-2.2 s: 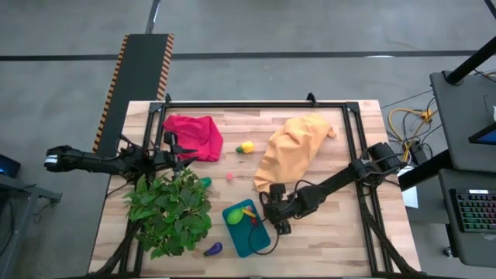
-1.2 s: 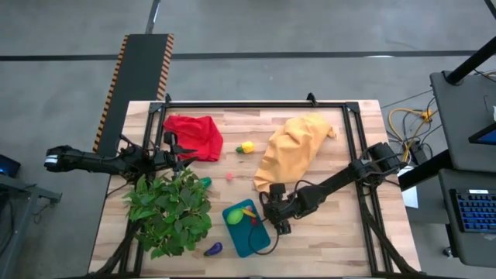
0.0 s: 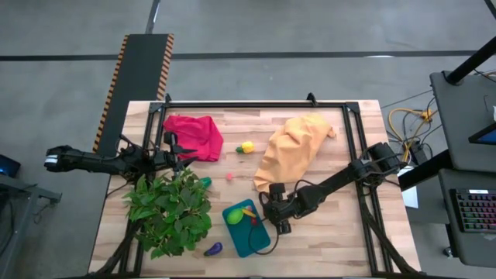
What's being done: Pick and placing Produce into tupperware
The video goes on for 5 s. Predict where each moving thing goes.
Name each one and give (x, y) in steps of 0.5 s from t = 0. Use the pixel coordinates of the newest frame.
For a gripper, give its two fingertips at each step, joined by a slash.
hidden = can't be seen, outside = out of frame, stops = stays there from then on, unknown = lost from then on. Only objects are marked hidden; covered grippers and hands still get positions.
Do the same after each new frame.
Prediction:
red toy tomato: hidden hidden hidden hidden hidden (269, 207) (261, 213) (254, 226) (246, 233) (243, 236) (241, 239)
robot's right gripper: (269, 216)/(267, 204) (268, 216)/(266, 204) (269, 215)/(267, 203) (271, 214)/(268, 201) (270, 212)/(267, 199) (270, 212)/(267, 199) (262, 221)/(259, 208) (252, 233)/(248, 219) (245, 241)/(239, 227) (241, 247)/(234, 234) (242, 247)/(236, 234)

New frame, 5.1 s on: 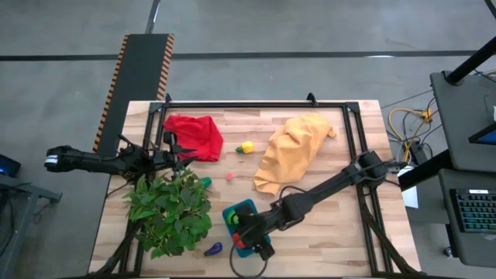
robot's right gripper: (242, 247)/(236, 234) (244, 246)/(238, 233) (244, 242)/(238, 230) (246, 241)/(240, 228) (247, 244)/(241, 231) (246, 245)/(240, 231) (248, 243)/(241, 230) (256, 236)/(249, 223) (259, 234)/(252, 220) (256, 197)/(255, 184) (263, 223)/(259, 210)

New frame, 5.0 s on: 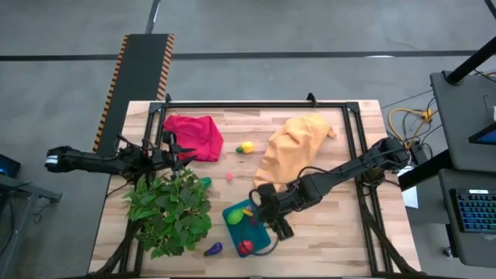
robot's right gripper: (264, 226)/(259, 213) (257, 188)/(257, 175) (255, 161)/(255, 149) (249, 152)/(249, 140) (250, 157)/(250, 140) (246, 160)/(242, 144) (246, 157)/(243, 142) (247, 156)/(243, 141) (249, 155)/(246, 141) stops

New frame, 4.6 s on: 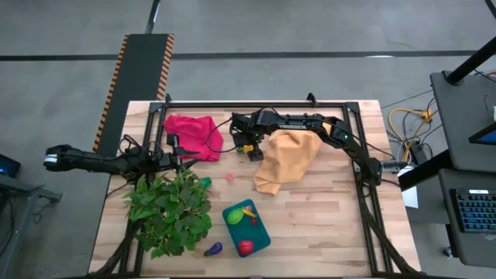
yellow toy pineapple: (246, 147) (246, 147) (246, 146) (248, 142) (255, 134) (264, 136) (274, 156) (278, 174) (283, 181) (279, 184) (270, 195)
robot's right gripper: (250, 154)/(247, 140) (249, 152)/(247, 142) (249, 151)/(247, 143) (251, 147)/(250, 139) (256, 141)/(255, 132) (268, 138)/(268, 128) (279, 166)/(276, 154) (285, 184)/(279, 173) (288, 187)/(283, 176) (281, 190)/(277, 179) (272, 201)/(268, 190)

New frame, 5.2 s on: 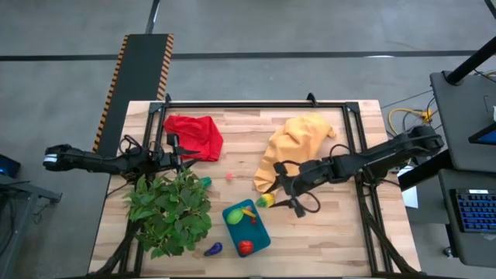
yellow toy pineapple: (266, 201) (255, 207) (247, 217) (240, 224) (243, 228) (245, 231) stops
robot's right gripper: (268, 206)/(264, 195) (258, 212)/(255, 202) (250, 222)/(246, 212) (244, 229)/(241, 219) (245, 234)/(242, 224) (248, 235)/(245, 225) (247, 234)/(245, 224) (247, 234)/(245, 224) (246, 235)/(244, 224) (247, 236)/(244, 222) (259, 219)/(256, 206)

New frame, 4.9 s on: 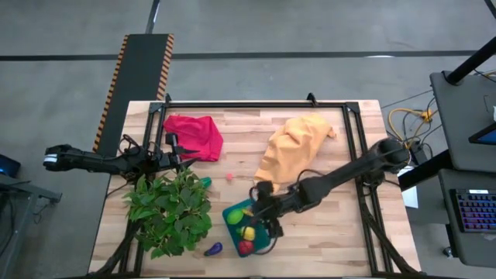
robot's left gripper: (200, 152)/(201, 156) (201, 152)/(202, 157) (201, 152)/(202, 157) (189, 141)/(191, 146) (197, 143)/(199, 147) (208, 129)/(210, 133) (214, 132)/(216, 136) (206, 135)/(211, 149) (210, 155)/(212, 169) (206, 166)/(208, 179) (209, 163)/(211, 176)
robot's right gripper: (254, 222)/(252, 208) (284, 200)/(283, 187) (308, 191)/(305, 179) (308, 189)/(305, 176) (304, 191)/(301, 178) (303, 187)/(301, 173) stops

